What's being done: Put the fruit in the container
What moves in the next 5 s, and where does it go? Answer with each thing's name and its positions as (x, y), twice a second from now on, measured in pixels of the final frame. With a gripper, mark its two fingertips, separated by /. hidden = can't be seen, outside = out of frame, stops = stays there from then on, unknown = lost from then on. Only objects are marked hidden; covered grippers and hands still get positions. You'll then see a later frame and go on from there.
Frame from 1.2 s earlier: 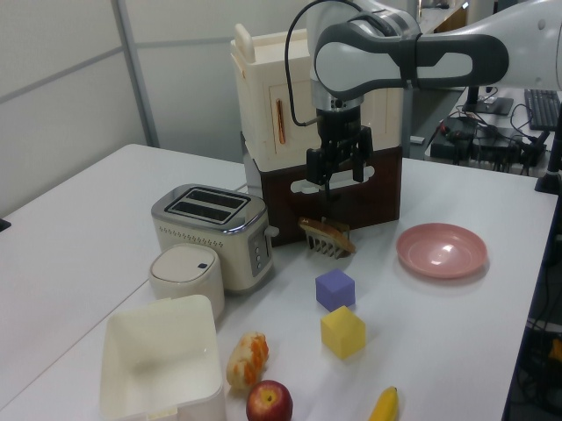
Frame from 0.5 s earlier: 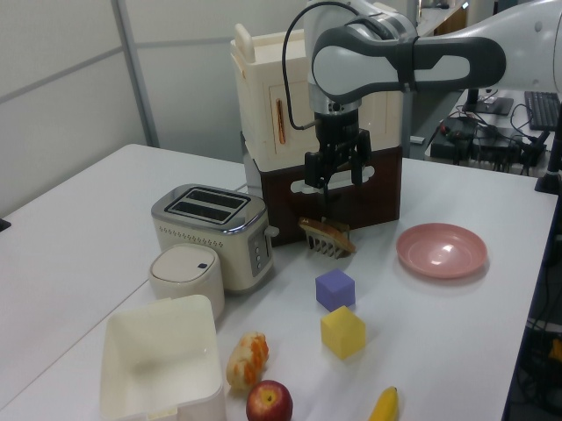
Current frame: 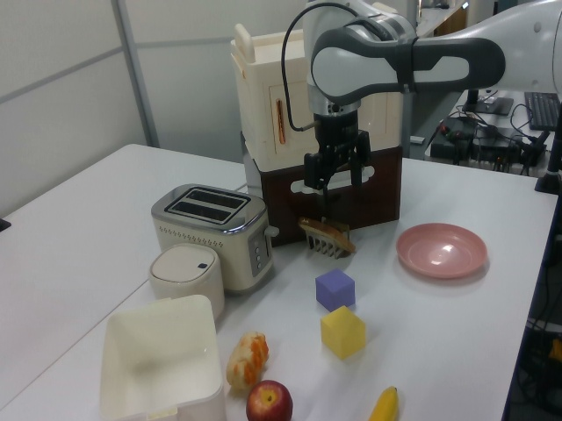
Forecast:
red apple: (269, 404) (269, 404) (269, 404) (269, 404) (269, 404) (269, 404) (269, 404) (269, 404) (267, 408) (270, 403) (252, 360)
gripper: (357, 185)/(326, 203) (355, 193)/(324, 212) (355, 196)/(325, 215) (353, 200)/(323, 220) (354, 201)/(324, 221) (354, 201)/(324, 222) (340, 231)/(312, 255) (299, 332)/(269, 366) (275, 382)/(237, 415) (273, 397)/outside (276, 339)/(245, 364)

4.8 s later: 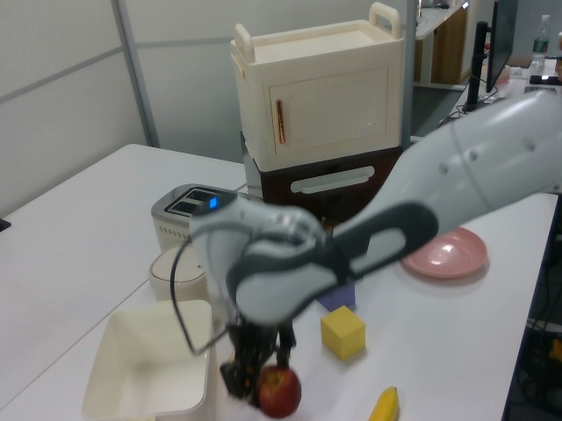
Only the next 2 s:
red apple: (278, 392) (211, 309) (186, 345) (184, 371) (165, 357)
gripper: (284, 376)/(256, 405) (229, 300)/(191, 311) (203, 337)/(163, 346) (204, 336)/(155, 348) (221, 303)/(173, 315)

